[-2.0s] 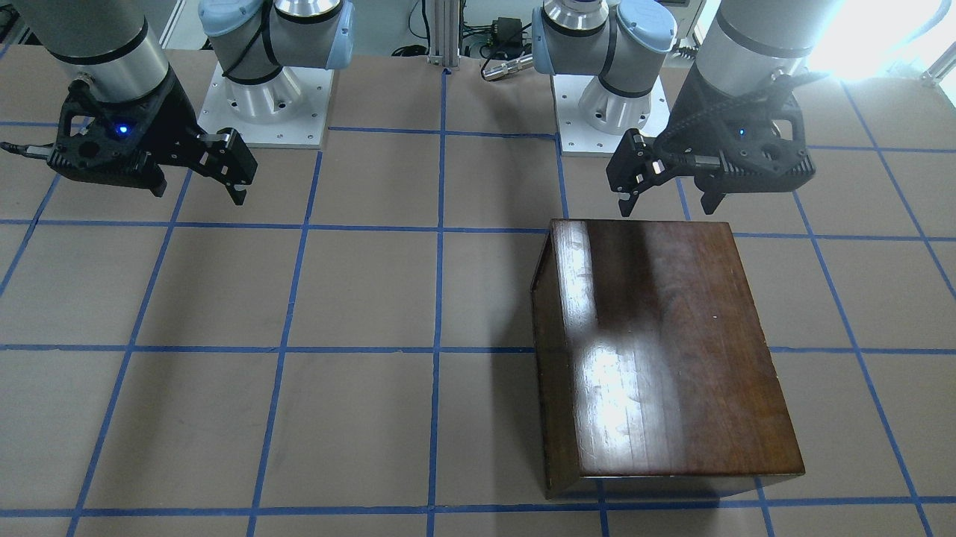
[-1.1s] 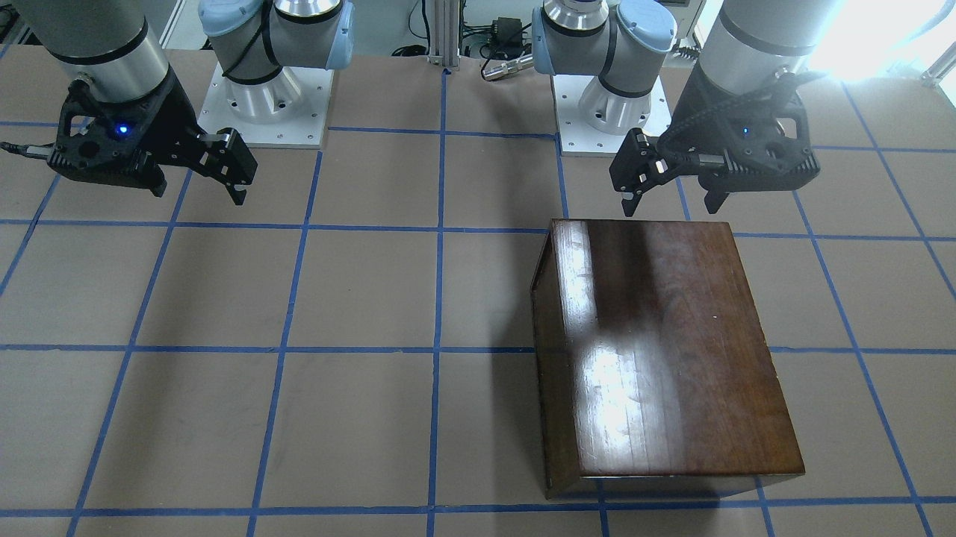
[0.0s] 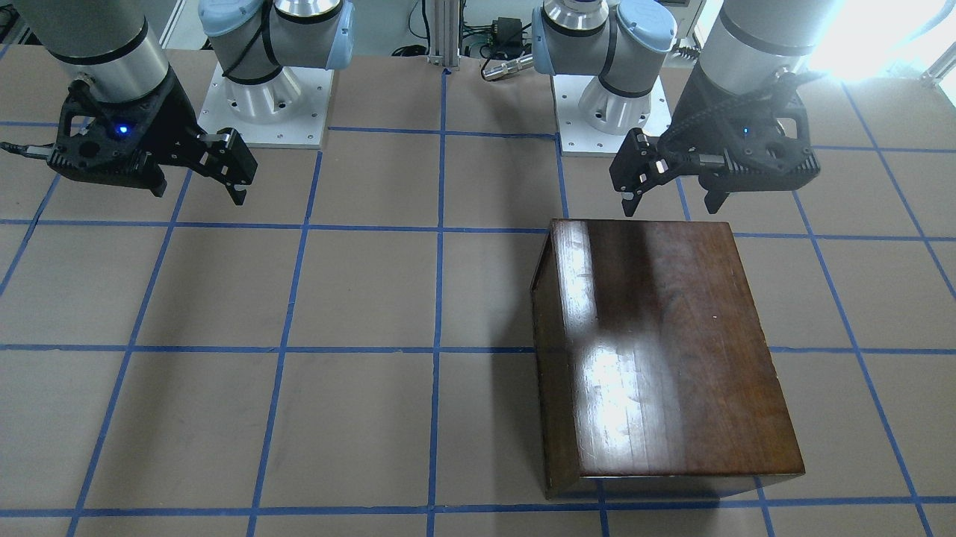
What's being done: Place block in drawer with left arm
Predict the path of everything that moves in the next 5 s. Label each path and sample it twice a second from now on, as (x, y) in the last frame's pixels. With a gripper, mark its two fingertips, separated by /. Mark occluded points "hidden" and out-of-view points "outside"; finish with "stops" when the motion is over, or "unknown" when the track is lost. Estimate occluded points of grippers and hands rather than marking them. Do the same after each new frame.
robot's left gripper: (704, 210)/(628, 212) (706, 213)/(631, 215) (728, 231)/(652, 233) (804, 282)/(730, 282) (859, 323)/(791, 318) (873, 349)/(816, 339) (838, 362)/(791, 352) (799, 362)/(759, 353) (790, 364)/(752, 355) (788, 366)/(750, 358) (790, 369)/(757, 362)

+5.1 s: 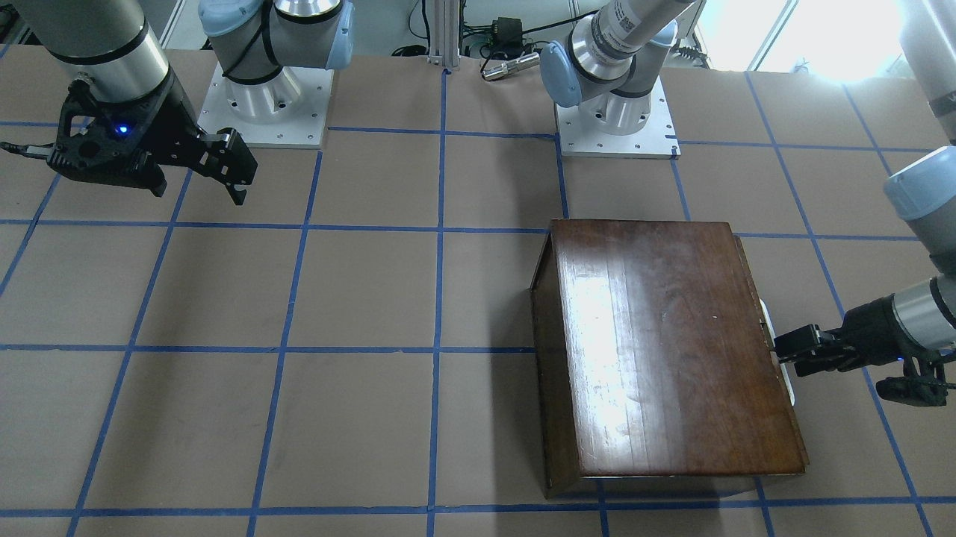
wooden drawer: (681, 355) (701, 355) (715, 355) (725, 354) (734, 354) (741, 354) (746, 354) stops
robot's left gripper: (793, 370)/(759, 363) (811, 369)/(777, 363) (830, 366)/(796, 361) (844, 366)/(807, 361) (852, 364)/(814, 360) (865, 362)/(825, 358) (867, 362)/(828, 358) (875, 359)/(835, 356) (877, 357)/(833, 355) (902, 355)/(856, 352) outside/(916, 352)

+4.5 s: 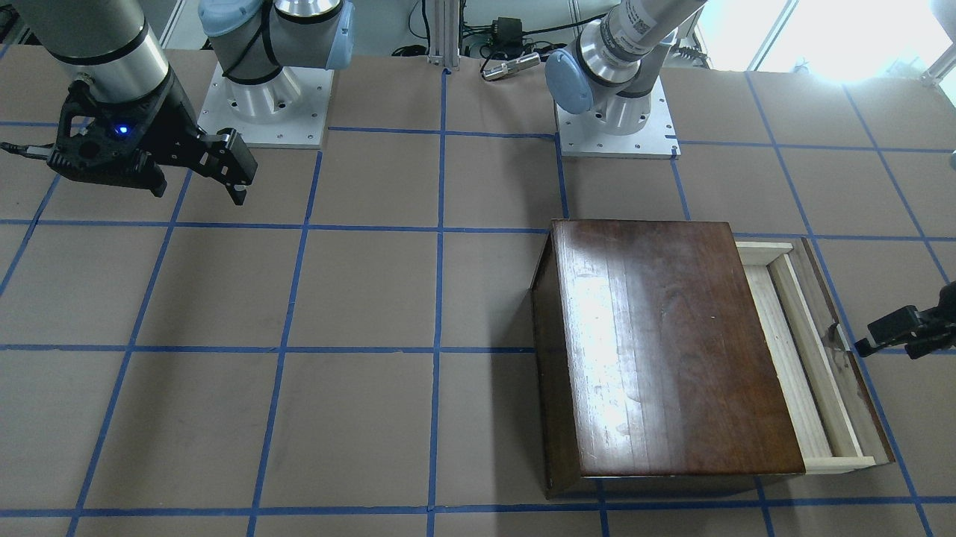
robot's left gripper: (908, 354)/(861, 352) outside/(920, 352) outside outside outside outside outside outside outside outside outside

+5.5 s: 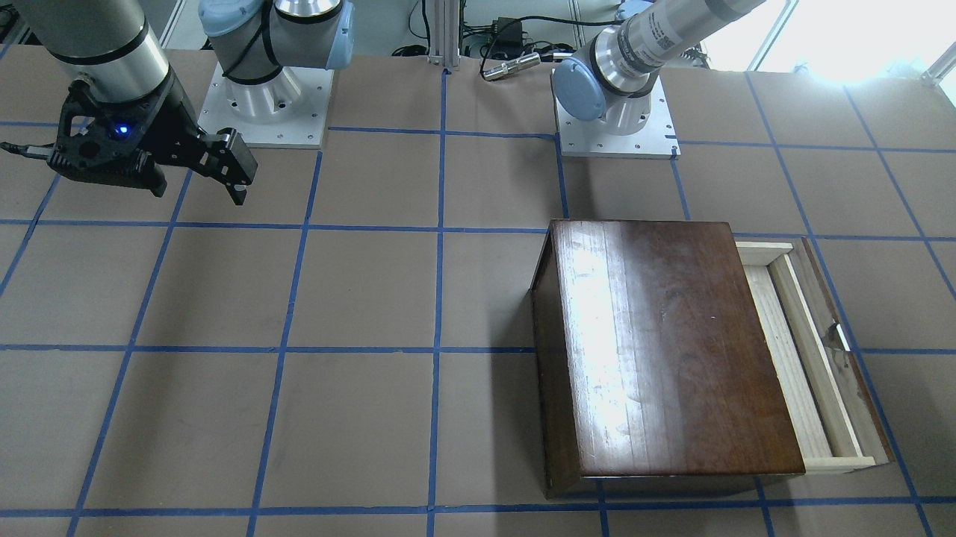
yellow block: hidden hidden (914, 327) (857, 337) (802, 348) (793, 351) stops
robot's left gripper: outside outside (949, 337)/(909, 335) (868, 353)/(830, 353) (824, 358)/(789, 358) (810, 357)/(776, 356) (820, 354)/(770, 354) (841, 347)/(782, 347) (865, 308)/(799, 308) (873, 237)/(802, 236) (836, 203)/(764, 202)

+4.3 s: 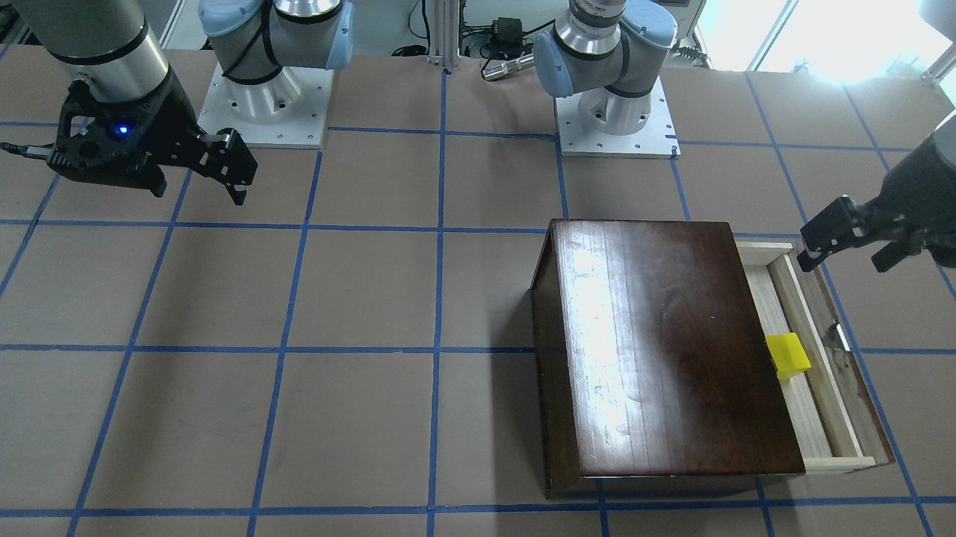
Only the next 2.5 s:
robot's left gripper: (871, 269)/(802, 268) (862, 212)/(790, 210) (798, 204)/(726, 206) (742, 212)/(668, 213) (735, 224)/(660, 224) (733, 229)/(659, 227)

